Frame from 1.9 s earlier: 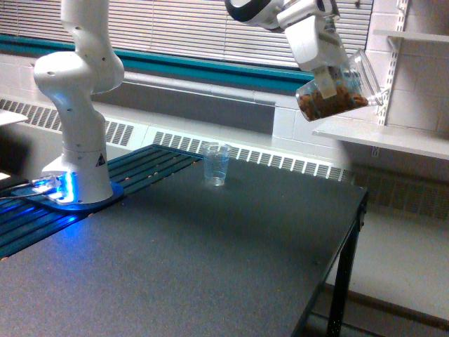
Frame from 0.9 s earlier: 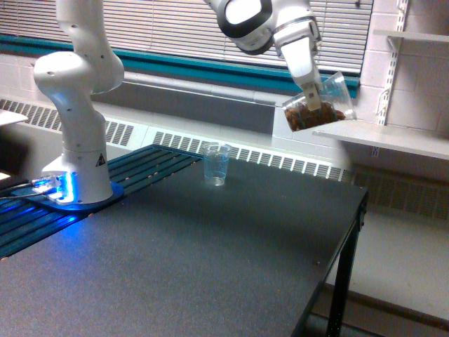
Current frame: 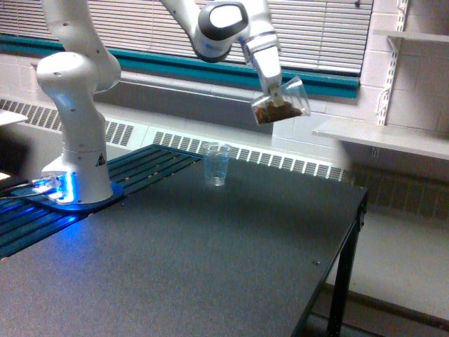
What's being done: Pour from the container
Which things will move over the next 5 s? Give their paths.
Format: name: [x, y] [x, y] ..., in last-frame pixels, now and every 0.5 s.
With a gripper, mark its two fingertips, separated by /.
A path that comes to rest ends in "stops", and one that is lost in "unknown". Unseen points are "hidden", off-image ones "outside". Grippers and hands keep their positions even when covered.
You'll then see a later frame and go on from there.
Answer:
clear plastic cup: [281, 102] [255, 104] [239, 102] [225, 100] [217, 100] [213, 103] [210, 105] [209, 106] [208, 108] [206, 113] [203, 118]
brown food pieces: [275, 113] [250, 113] [236, 110] [222, 108] [213, 109] [210, 110] [208, 112] [207, 114] [206, 116] [206, 120] [203, 124]
gripper: [281, 109]/[281, 110] [255, 110]/[254, 111] [240, 107]/[239, 108] [226, 105]/[225, 105] [217, 104]/[217, 105] [214, 107]/[214, 107] [210, 109]/[211, 109] [208, 110]/[209, 111] [206, 111]/[208, 111] [204, 116]/[206, 116] [200, 122]/[202, 122]

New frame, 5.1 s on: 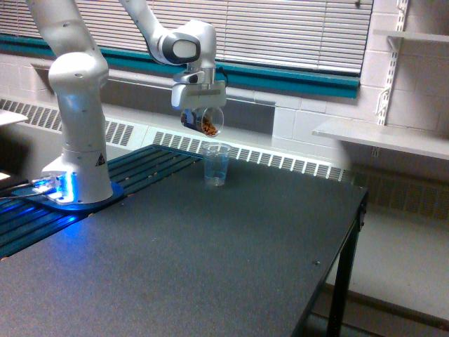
brown food pieces: [202, 125] [201, 126] [201, 130] [205, 138] [207, 145] [209, 152] [210, 158] [212, 164] [213, 170] [215, 173] [216, 176]

